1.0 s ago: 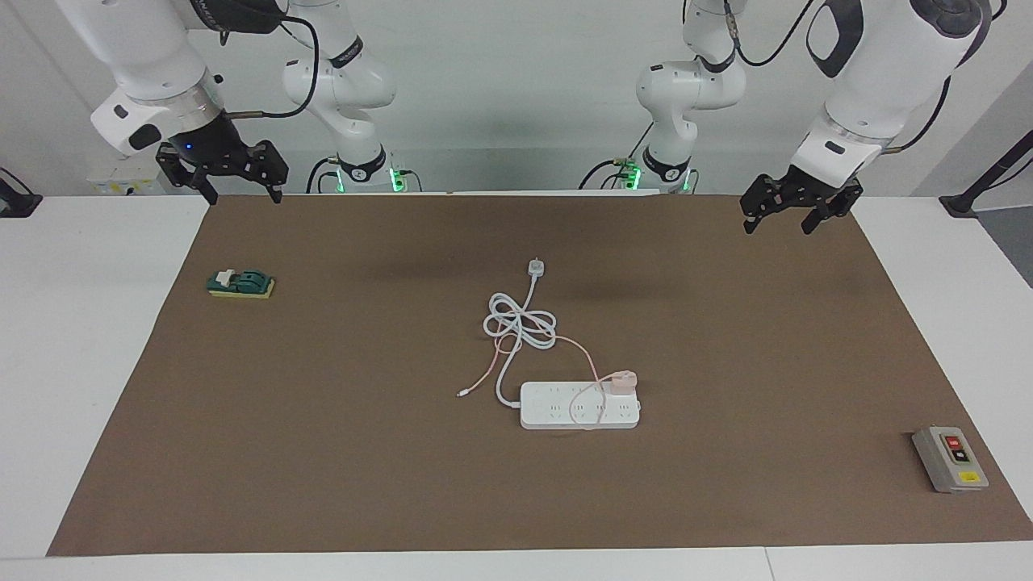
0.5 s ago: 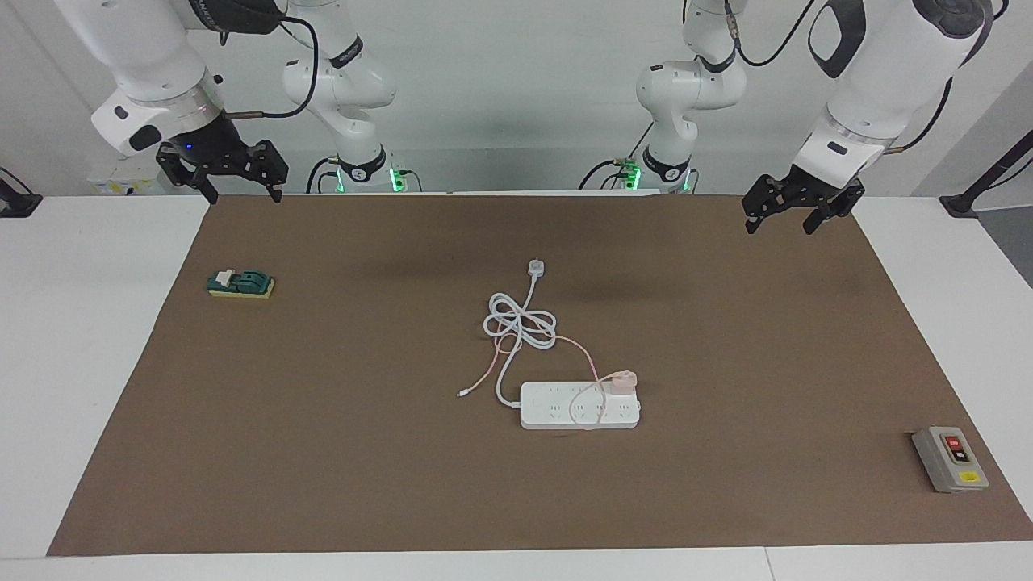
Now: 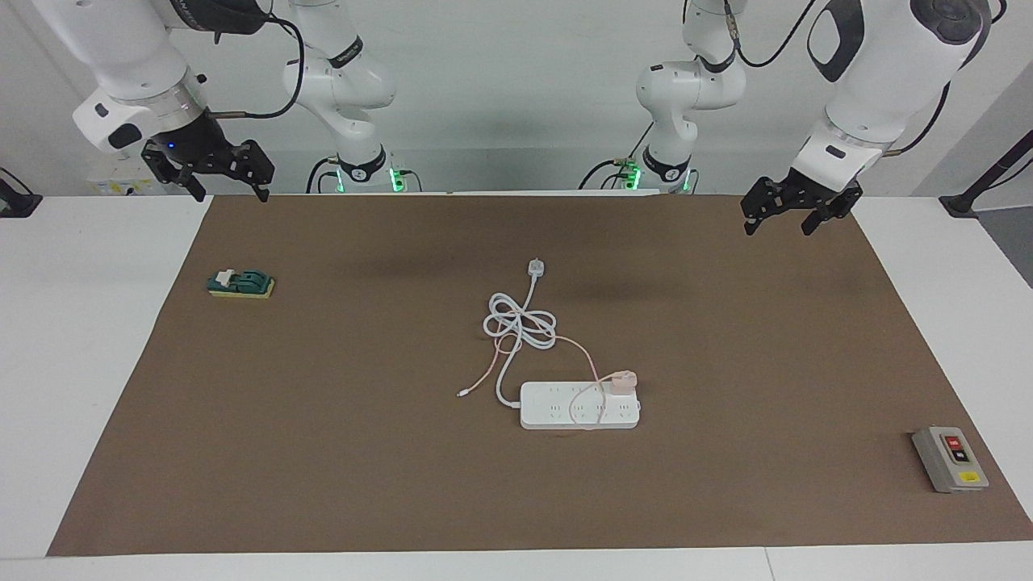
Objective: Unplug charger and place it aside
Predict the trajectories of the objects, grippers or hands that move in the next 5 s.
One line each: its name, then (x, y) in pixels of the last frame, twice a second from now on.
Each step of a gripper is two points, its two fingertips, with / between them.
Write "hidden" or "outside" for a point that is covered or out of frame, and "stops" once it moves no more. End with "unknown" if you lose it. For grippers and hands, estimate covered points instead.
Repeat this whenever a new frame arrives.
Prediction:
robot's left gripper: (752, 231)/(805, 230) (762, 237)/(807, 225) (756, 271)/(770, 238) (728, 324)/(721, 281) (674, 363)/(664, 318) (653, 399)/(640, 354) (628, 405)/(616, 362) (632, 401)/(622, 364) (625, 394)/(620, 375) stops
robot's right gripper: (205, 197)/(264, 197) (232, 197)/(280, 206) (316, 235)/(344, 260) (412, 283)/(428, 318) (481, 321)/(489, 362) (509, 347)/(515, 391) (536, 381)/(540, 426) (544, 380)/(548, 424) stops

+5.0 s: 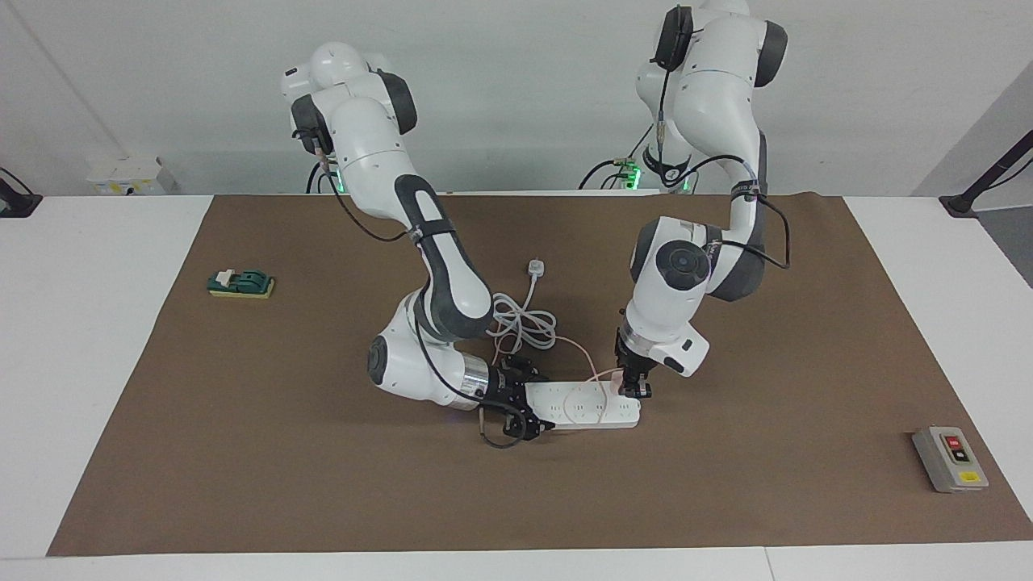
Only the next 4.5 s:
pink charger with cable: (623, 381) (629, 378) (683, 361) (780, 316) (802, 312) (808, 316) (777, 338) (765, 341) stops
robot's left gripper: (625, 393)/(622, 380) (627, 391)/(623, 377) (689, 372)/(684, 358) (784, 326)/(784, 312) (802, 317)/(810, 309) (807, 309)/(821, 307) (802, 306)/(838, 304) (814, 264)/(867, 262) (789, 223)/(846, 224) (782, 206)/(838, 208)
robot's right gripper: (546, 384)/(552, 425) (546, 384)/(552, 425) (546, 384)/(552, 425) (545, 382)/(552, 425) (514, 358)/(522, 404) (424, 310)/(435, 355) (314, 266)/(346, 294) (200, 243)/(258, 245) (146, 192)/(210, 189) (174, 196)/(236, 194)

